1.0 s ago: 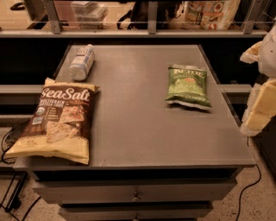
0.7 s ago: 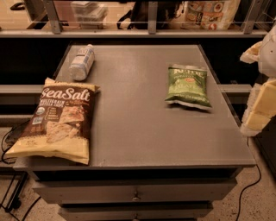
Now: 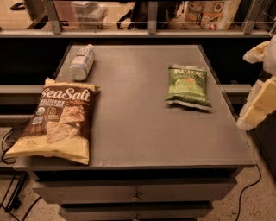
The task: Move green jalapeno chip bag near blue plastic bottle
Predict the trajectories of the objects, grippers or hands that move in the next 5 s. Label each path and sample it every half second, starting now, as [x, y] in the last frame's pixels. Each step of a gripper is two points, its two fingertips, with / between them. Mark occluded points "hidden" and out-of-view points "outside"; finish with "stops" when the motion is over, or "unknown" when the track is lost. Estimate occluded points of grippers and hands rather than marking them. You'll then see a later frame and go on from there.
green jalapeno chip bag: [188, 87] [188, 87] [188, 87] [188, 87] [188, 87] [187, 87] [185, 86] [182, 86] [180, 87] [180, 78] [179, 54]
robot gripper: [241, 126]/[245, 57] [226, 116]/[239, 56] [213, 108]/[232, 51] [198, 110]/[218, 61] [182, 111]/[204, 71] [171, 110]/[193, 78] [168, 104]/[186, 82] [170, 99]/[179, 85] [169, 99]/[177, 87] [170, 88]/[177, 76] [173, 54]/[179, 44]

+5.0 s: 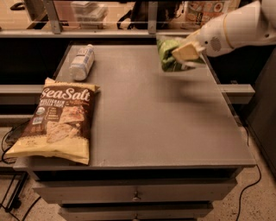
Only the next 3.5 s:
green jalapeno chip bag: [179, 54] [182, 46] [171, 47] [154, 51] [137, 55] [119, 57] [108, 62] [102, 65]
robot gripper: [173, 54]/[179, 44] [176, 46]/[181, 37] [165, 46]/[170, 37] [148, 51]/[154, 42] [132, 55]/[137, 47] [114, 57]/[120, 49] [102, 60]/[108, 52] [95, 63]/[102, 55]

